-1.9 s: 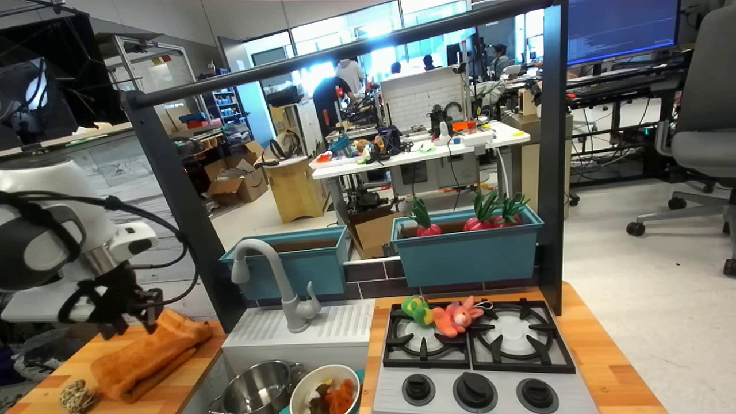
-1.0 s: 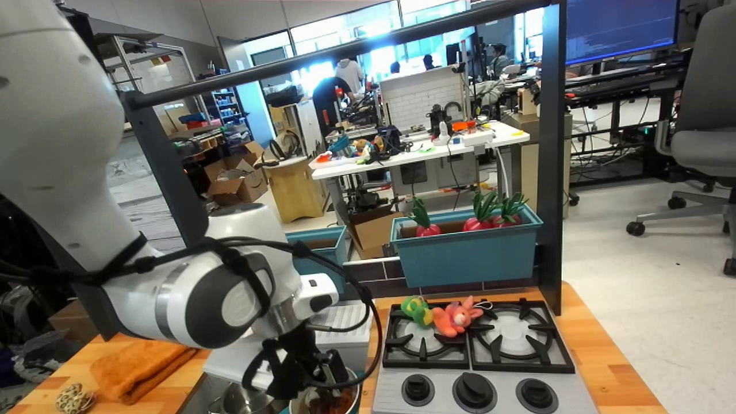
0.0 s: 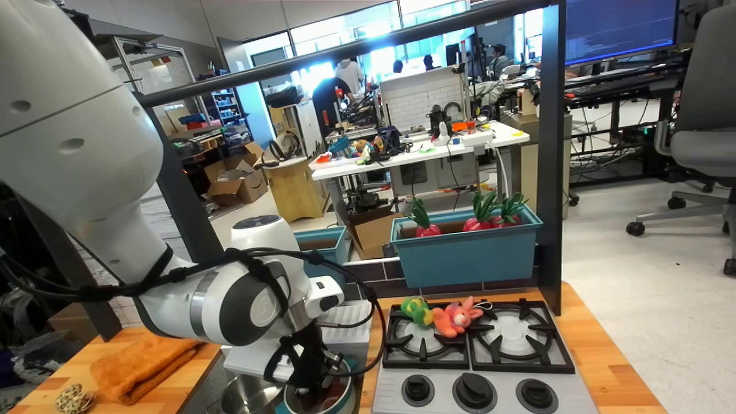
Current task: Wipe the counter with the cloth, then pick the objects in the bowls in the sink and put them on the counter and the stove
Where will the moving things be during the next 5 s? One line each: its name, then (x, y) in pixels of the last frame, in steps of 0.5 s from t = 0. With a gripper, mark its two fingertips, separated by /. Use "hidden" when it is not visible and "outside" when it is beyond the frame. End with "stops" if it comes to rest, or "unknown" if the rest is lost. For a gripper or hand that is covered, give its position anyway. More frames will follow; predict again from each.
orange-brown plush toy: (329, 394) (323, 386) (321, 383) (321, 383) (321, 383) (321, 384) (321, 385) (300, 384) (238, 379) (156, 357) (109, 328)
teal pot with cream interior: (319, 391) (311, 389) (308, 389) (308, 389) (308, 389) (308, 389) stops
steel pot: (252, 394) (248, 393) (246, 392) (246, 392) (246, 392) (246, 392) (246, 392) (244, 392) (240, 393) stops
gripper: (324, 394)/(315, 392) (255, 381)/(249, 380) (221, 362)/(208, 361) (283, 380)/(249, 376) (325, 372)/(290, 368) (312, 388)/(300, 387) (329, 388)/(311, 386) (314, 385)/(310, 385) (258, 370)/(254, 370) (150, 357)/(146, 358) (91, 313)/(86, 314)

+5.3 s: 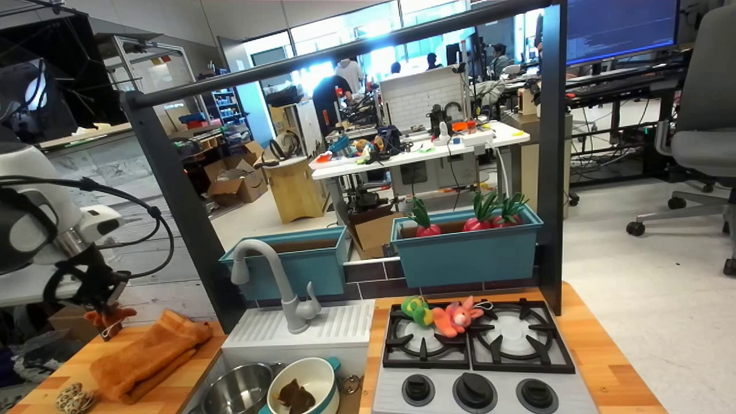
orange-brown plush toy: (109, 319) (120, 339) (127, 348) stops
brown and white plush eagle: (296, 398) (296, 398) (296, 398) (296, 398) (296, 398) (296, 398) (296, 398) (296, 400) (299, 400) (310, 388) (312, 392)
gripper: (110, 312)/(106, 312) (120, 315)/(107, 317) (142, 307)/(102, 314) (234, 334)/(190, 338) (313, 393)/(294, 390) (315, 377)/(287, 373) (308, 398)/(274, 393) (308, 404)/(279, 401) (316, 407)/(290, 406) (288, 389)/(287, 389) (256, 344)/(248, 345)

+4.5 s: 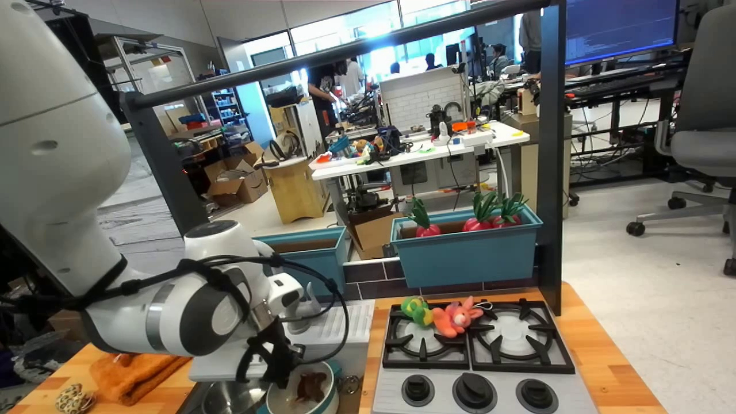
brown and white plush eagle: (311, 388) (312, 393) (313, 398) (314, 402) hidden hidden hidden hidden hidden hidden (339, 403)
teal pot with cream interior: (301, 390) (304, 388) (306, 385) (308, 383) (305, 386) (301, 390) (299, 390) (301, 380) (311, 379) (320, 379) (326, 379)
gripper: (284, 385)/(283, 385) (255, 341)/(246, 343) (295, 349)/(258, 354) (314, 379)/(281, 382) (333, 384)/(291, 388) (332, 398)/(292, 401) (334, 404)/(295, 408) outside/(278, 413) (290, 381)/(254, 383) (295, 376)/(284, 380) (295, 394)/(293, 395)

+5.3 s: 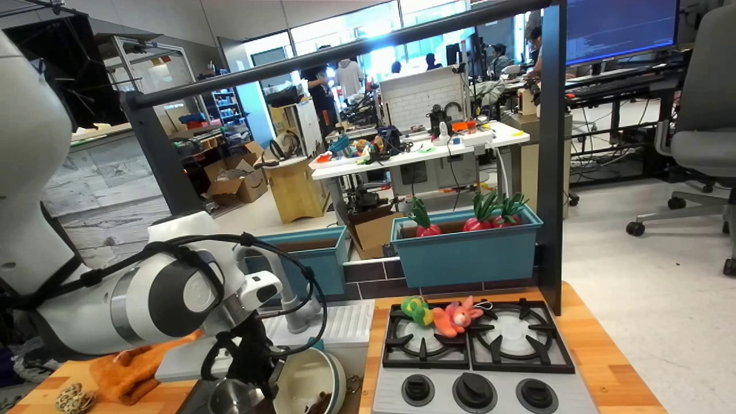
brown and white plush eagle: (320, 406) (311, 403) (301, 401) (299, 402) (299, 402) (299, 402) (297, 404) (288, 400) (308, 352) (381, 291) (416, 281)
gripper: (274, 395)/(272, 395) (258, 379)/(254, 377) (270, 389)/(244, 378) (308, 388)/(272, 381) (318, 383)/(300, 383) (323, 379)/(285, 382) (313, 404)/(292, 405) (293, 409)/(288, 409) (297, 349)/(293, 349) (389, 281)/(384, 282) (430, 275)/(419, 275)

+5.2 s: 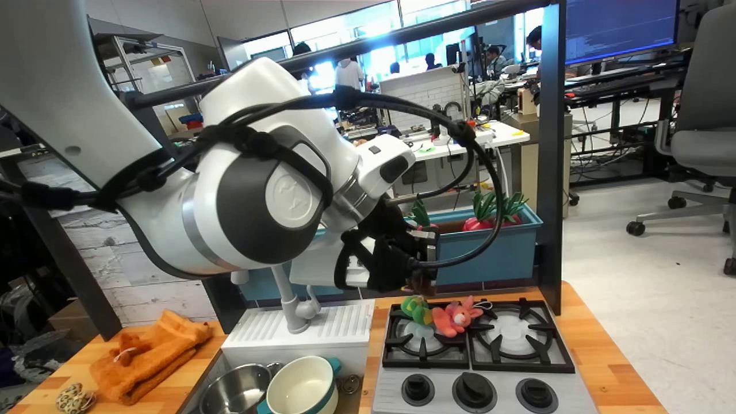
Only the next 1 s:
brown and white plush eagle: (421, 283) (473, 364) (491, 373)
gripper: (434, 275)/(415, 275) (416, 295)/(372, 296) (281, 262)/(230, 265)

